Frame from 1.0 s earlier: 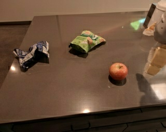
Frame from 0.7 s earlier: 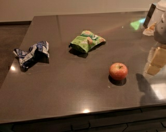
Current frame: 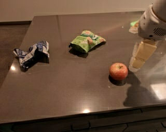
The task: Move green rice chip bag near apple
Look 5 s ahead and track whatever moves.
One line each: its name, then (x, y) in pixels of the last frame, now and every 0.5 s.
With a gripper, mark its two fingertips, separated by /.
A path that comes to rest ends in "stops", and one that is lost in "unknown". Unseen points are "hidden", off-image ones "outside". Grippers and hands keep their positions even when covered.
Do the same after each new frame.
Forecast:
green rice chip bag: (87, 42) (87, 42) (87, 42) (87, 42) (87, 42) (87, 42) (86, 43) (88, 45) (91, 46) (95, 49) (100, 52)
robot gripper: (132, 70)/(130, 31) (118, 63)/(115, 29) (107, 57)/(102, 27) (101, 55)/(94, 27) (96, 53)/(87, 27) (91, 51)/(81, 30) (88, 51)/(81, 36) (87, 48)/(83, 40) (89, 47)/(86, 41) (93, 50)/(90, 43) (97, 52)/(94, 46)

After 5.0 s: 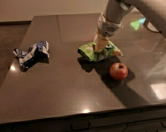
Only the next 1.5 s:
green rice chip bag: (100, 52) (104, 54) (106, 55) (107, 57)
robot gripper: (97, 52)/(94, 46) (102, 54)/(99, 47) (104, 56)/(101, 47) (105, 57)/(101, 46)

